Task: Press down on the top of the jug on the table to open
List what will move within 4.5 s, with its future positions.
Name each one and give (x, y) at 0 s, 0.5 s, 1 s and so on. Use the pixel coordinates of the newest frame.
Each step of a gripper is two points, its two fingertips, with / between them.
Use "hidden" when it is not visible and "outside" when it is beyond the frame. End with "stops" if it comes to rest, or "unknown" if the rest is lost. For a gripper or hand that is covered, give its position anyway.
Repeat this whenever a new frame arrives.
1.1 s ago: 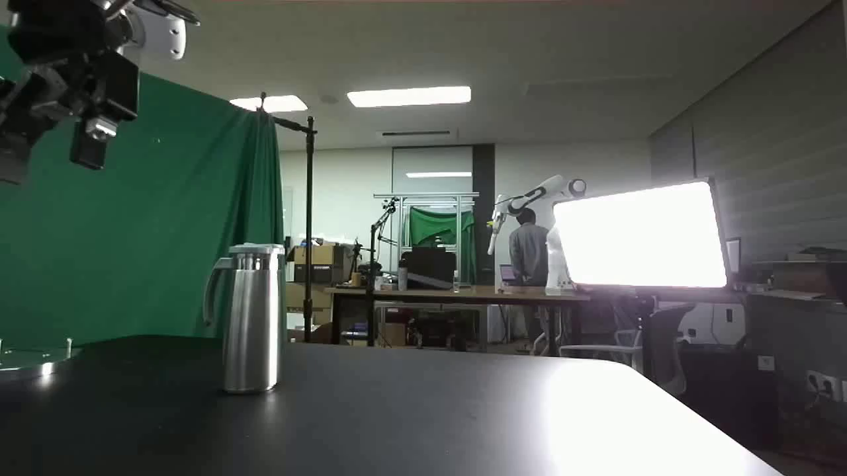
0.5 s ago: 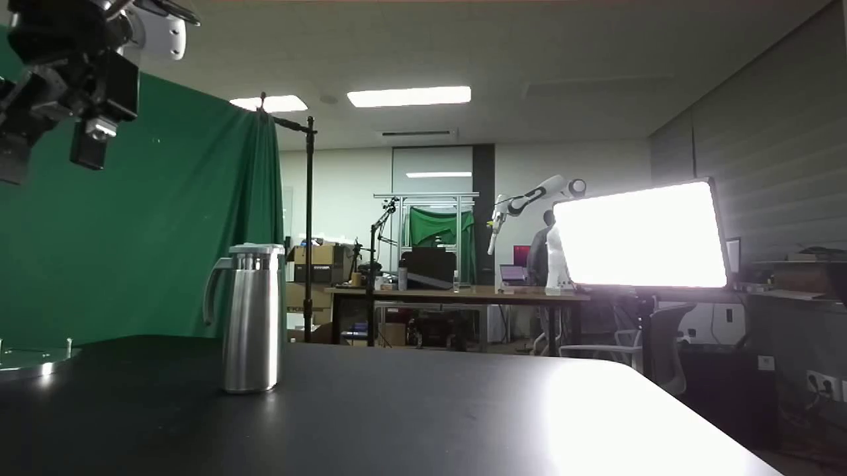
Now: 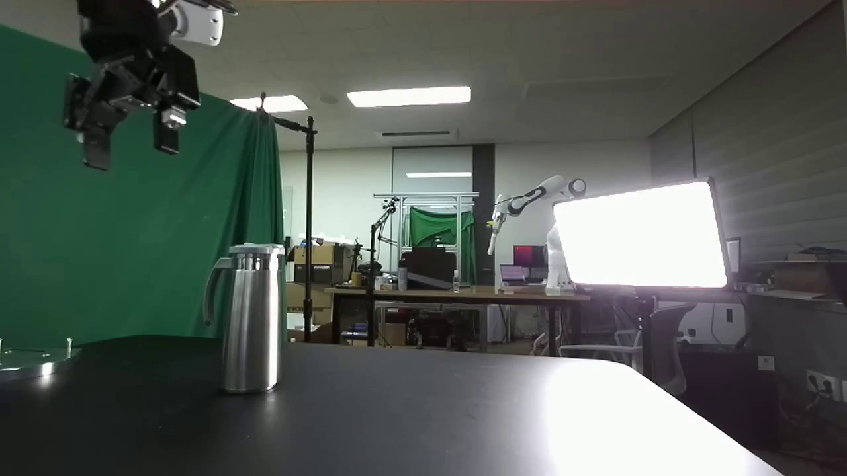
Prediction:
gripper: (168, 151)/(104, 166) (258, 165)/(227, 172) (259, 178)/(247, 181) (260, 182)/(259, 182) (278, 209)/(278, 209) (251, 229)/(251, 229) (251, 237)/(250, 237) (252, 243)/(251, 243) stops

